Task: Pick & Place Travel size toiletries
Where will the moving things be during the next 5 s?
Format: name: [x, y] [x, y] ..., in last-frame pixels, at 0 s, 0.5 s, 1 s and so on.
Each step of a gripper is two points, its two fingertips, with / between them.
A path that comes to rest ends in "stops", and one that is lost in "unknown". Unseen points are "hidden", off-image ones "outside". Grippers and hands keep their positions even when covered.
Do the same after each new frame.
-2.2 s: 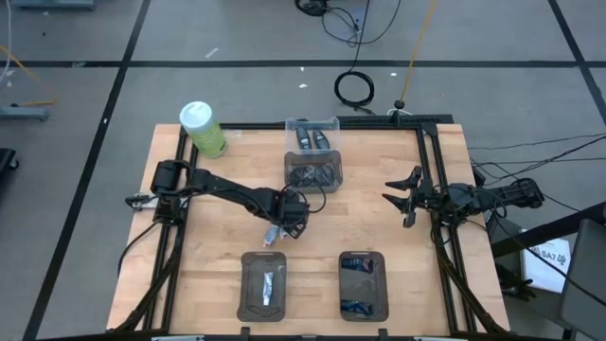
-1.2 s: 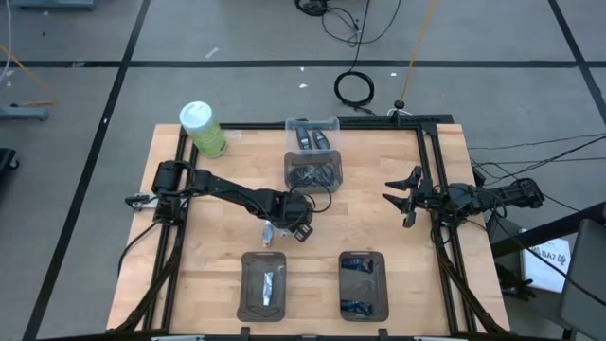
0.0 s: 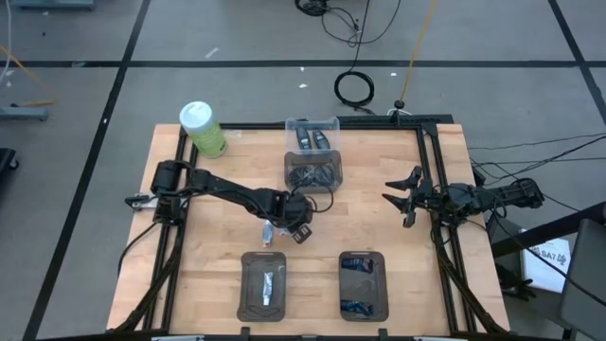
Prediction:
small white toothpaste tube: [286, 222] [285, 218] hidden hidden hidden hidden hidden [251, 276] stops
robot's left gripper: [297, 219]/[300, 222] [299, 215]/[302, 219] [292, 222]/[294, 226] [282, 252]/[283, 257] [274, 274]/[276, 279] [271, 276]/[273, 281] [272, 275]/[275, 280] [273, 266]/[280, 279] [270, 242]/[279, 253] [262, 225]/[274, 233] [260, 229]/[272, 236]

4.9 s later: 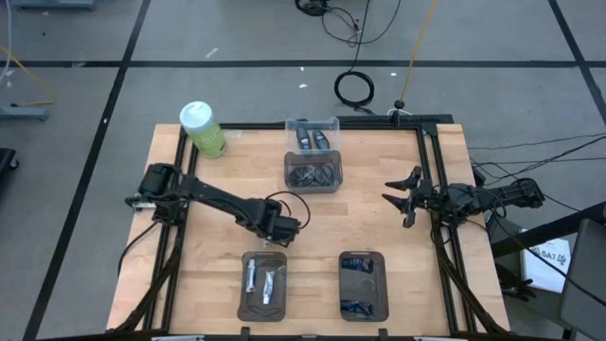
robot's left gripper: [261, 227]/[273, 234] [260, 230]/[272, 236] [260, 230]/[272, 236] [264, 231]/[270, 235] [273, 233]/[275, 235] [274, 233]/[276, 234] [274, 233]/[276, 234] [272, 224]/[274, 226] [273, 225]/[274, 227] [280, 259]/[281, 261] [266, 280]/[267, 283]

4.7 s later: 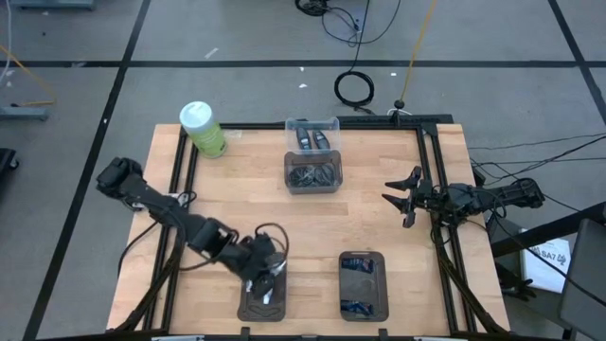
robot's left gripper: [275, 274]/[276, 277] [264, 287]/[265, 289] [268, 282]/[270, 285] [263, 282]/[269, 295] [270, 247]/[270, 265] [245, 214]/[239, 233] [243, 204]/[238, 225] [237, 207]/[230, 227] [214, 198]/[206, 219] [222, 190]/[218, 210] [230, 187]/[227, 206]

